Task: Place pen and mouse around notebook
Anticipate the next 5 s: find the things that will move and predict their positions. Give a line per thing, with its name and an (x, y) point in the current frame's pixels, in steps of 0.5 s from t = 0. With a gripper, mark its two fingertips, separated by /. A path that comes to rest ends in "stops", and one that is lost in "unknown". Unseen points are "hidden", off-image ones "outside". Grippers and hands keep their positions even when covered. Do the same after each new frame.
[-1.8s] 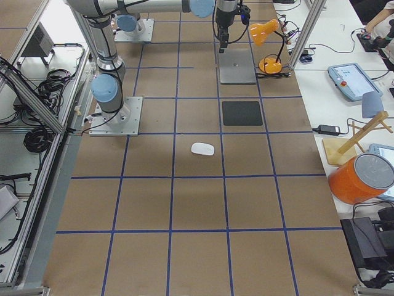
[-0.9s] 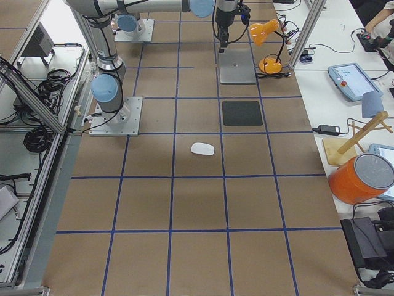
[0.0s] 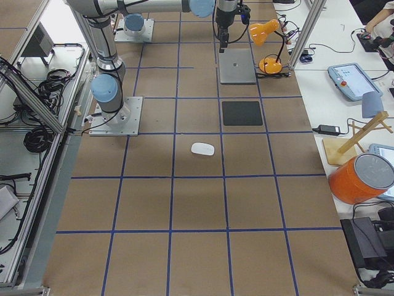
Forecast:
white computer mouse: (203, 149) (203, 149) (203, 149) (203, 149) (203, 149) (203, 149) (203, 149) (203, 149) (203, 149) (208, 144) (224, 131)
pink pen: hidden hidden hidden hidden hidden (202, 10) (205, 9) (208, 7) (213, 17) (215, 27) (212, 37)
robot's left gripper: outside outside outside/(203, 3) (200, 4)/(200, 10) (200, 8)/(200, 13) (200, 11)/(200, 14) (200, 12)/(200, 13) (207, 9)/(207, 10) (213, 19)/(214, 20) (215, 29)/(217, 30) (213, 38)/(215, 39)
robot's right gripper: (220, 40)/(222, 52) (220, 40)/(222, 53) (222, 47)/(224, 60) (224, 69)/(227, 84) (220, 95)/(224, 111) (214, 120)/(218, 136) (211, 137)/(213, 153) (207, 140)/(204, 155) (205, 143)/(202, 157) (204, 147)/(203, 156) (212, 142)/(212, 152)

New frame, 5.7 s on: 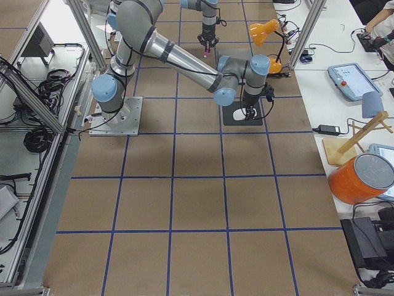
pink pen: (207, 49) hidden hidden hidden hidden hidden (205, 64) stops
robot's left gripper: (207, 51)/(209, 52) (205, 59)/(208, 59) (205, 63)/(208, 63) (204, 65)/(207, 65) (204, 65)/(206, 66) (204, 65)/(207, 65) (204, 56)/(215, 59) (212, 36)/(220, 43) (215, 9)/(218, 17) outside/(210, 1) outside
robot's right gripper: (245, 111)/(247, 120) (250, 106)/(252, 114) (244, 106)/(246, 114) (241, 106)/(242, 114) (244, 101)/(245, 114) (246, 78)/(249, 90) (228, 44)/(231, 56) (217, 40)/(221, 52) stops

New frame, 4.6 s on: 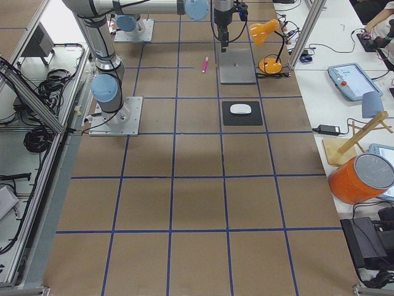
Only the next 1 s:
robot's left gripper: outside outside outside/(199, 2)

